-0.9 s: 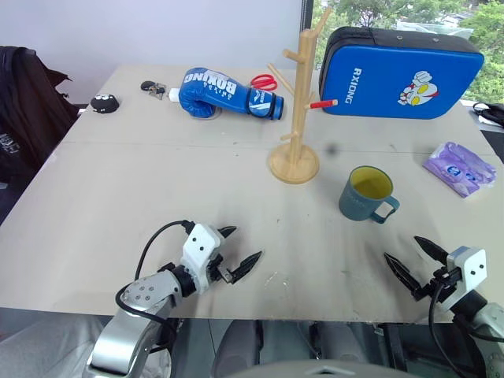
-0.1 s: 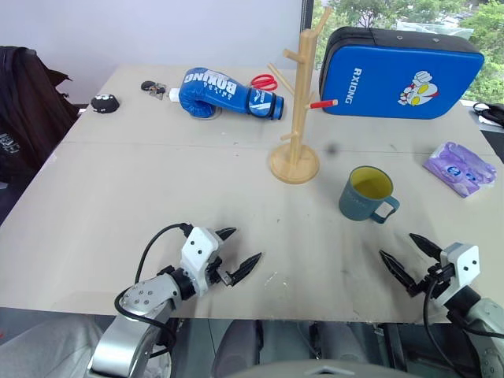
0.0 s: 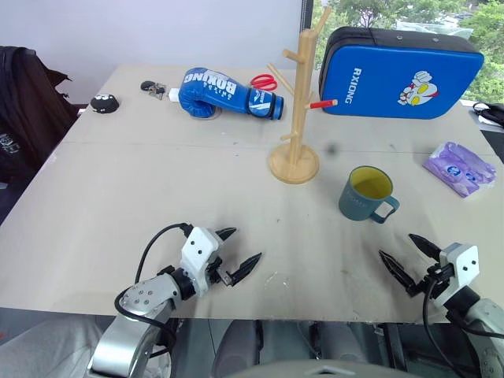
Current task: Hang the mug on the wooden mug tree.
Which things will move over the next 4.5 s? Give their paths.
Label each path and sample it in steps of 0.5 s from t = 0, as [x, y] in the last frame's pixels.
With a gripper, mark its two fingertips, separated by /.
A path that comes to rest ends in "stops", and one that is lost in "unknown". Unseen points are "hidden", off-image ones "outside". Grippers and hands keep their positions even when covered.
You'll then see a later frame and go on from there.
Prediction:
teal mug with yellow interior: [367, 195] [366, 194] [366, 193] [367, 182] [366, 152] [360, 133] [343, 127] [322, 129] [316, 133] [319, 134]
left gripper: [237, 228]/[262, 253] [255, 219]/[276, 251] [273, 209]/[290, 250] [277, 187]/[295, 227] [267, 145]/[294, 176] [259, 121]/[293, 143] [258, 123]/[295, 144] [257, 122]/[294, 142] [249, 144]/[285, 164] [236, 205]/[265, 226]
right gripper: [379, 250]/[408, 234] [376, 234]/[403, 222] [374, 217]/[398, 211] [378, 191]/[388, 188] [377, 144]/[381, 140] [370, 113]/[371, 108] [351, 107]/[352, 102] [331, 109]/[332, 97] [336, 136]/[345, 111] [373, 193]/[391, 165]

